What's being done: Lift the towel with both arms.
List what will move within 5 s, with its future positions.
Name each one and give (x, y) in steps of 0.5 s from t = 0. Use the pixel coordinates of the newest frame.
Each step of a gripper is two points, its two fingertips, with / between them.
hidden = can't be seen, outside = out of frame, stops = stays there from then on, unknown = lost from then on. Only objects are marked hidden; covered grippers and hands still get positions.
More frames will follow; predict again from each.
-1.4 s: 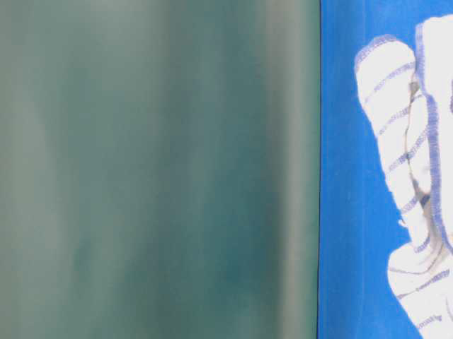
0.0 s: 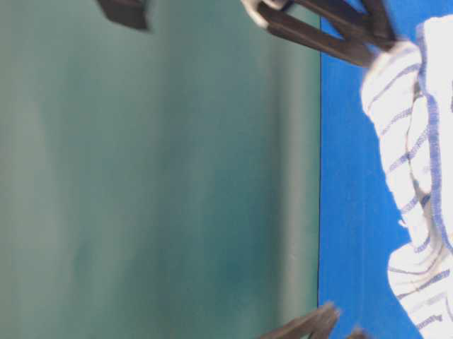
white towel with blue stripes: (420, 172) (357, 173) (293, 173) (229, 173) (59, 135) (36, 150) (184, 176) (425, 212) (425, 212) (426, 215) (425, 230)
left gripper: (335, 308)/(362, 331) (296, 293)/(316, 314) (257, 279)/(269, 298) (218, 264)/(222, 281) outside outside outside (53, 271)/(57, 281) (272, 295)/(287, 317) (451, 324)/(452, 338) (452, 319)/(452, 338)
right gripper: (375, 61)/(394, 44) (321, 71)/(335, 58) (267, 82)/(277, 73) (214, 93)/(219, 87) outside outside outside outside outside (438, 95)/(452, 86) (452, 119)/(452, 113)

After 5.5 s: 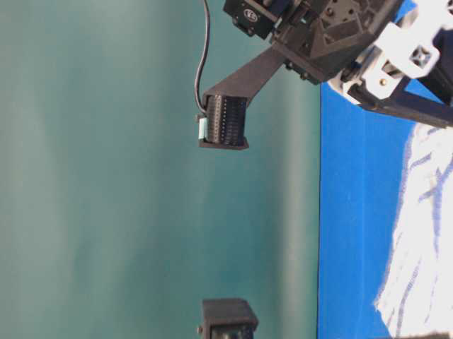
white towel with blue stripes: (425, 239) (288, 237) (151, 235) (42, 231) (34, 221) (294, 207) (407, 199) stops
left gripper: (452, 335)/(452, 338) outside outside outside outside outside outside (102, 259)/(111, 271) (270, 277)/(296, 294) (407, 295)/(440, 315) (433, 291)/(451, 302)
right gripper: (452, 128)/(452, 121) outside outside outside outside outside outside (107, 81)/(114, 75) (269, 79)/(285, 73) (384, 89)/(410, 84) (414, 100)/(429, 96)

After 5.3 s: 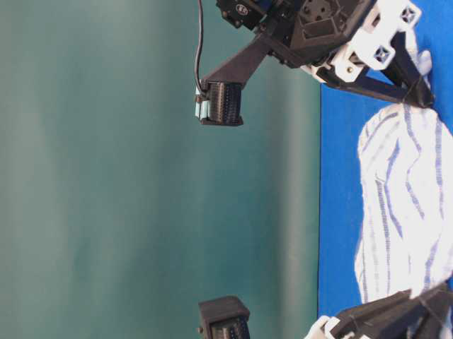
white towel with blue stripes: (404, 199) (321, 203) (238, 206) (151, 211) (57, 219) (158, 210) (403, 189) (420, 187) stops
left gripper: (440, 287)/(449, 291) (304, 279)/(312, 285) (167, 272)/(175, 279) (84, 267)/(91, 275) outside outside outside (31, 284)/(37, 291) (252, 304)/(261, 325) (427, 316)/(442, 338) (448, 313)/(452, 324)
right gripper: (425, 105)/(432, 101) (305, 106)/(311, 102) (185, 107)/(190, 103) (111, 108)/(116, 103) outside outside outside (28, 106)/(38, 101) (249, 116)/(259, 111) (418, 127)/(441, 125) (428, 130)/(445, 129)

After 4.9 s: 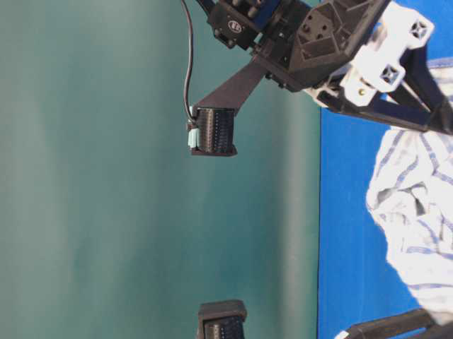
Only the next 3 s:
white towel with blue stripes: (420, 189) (412, 199) (284, 207) (92, 190) (21, 186) (176, 203) (412, 205)
left gripper: (449, 314)/(452, 325) (444, 311)/(451, 319) (235, 290)/(241, 298) (59, 281)/(65, 290) outside outside outside
right gripper: (433, 129)/(452, 129) (402, 132)/(411, 128) (207, 119)/(214, 113) (55, 105)/(62, 98) outside outside outside

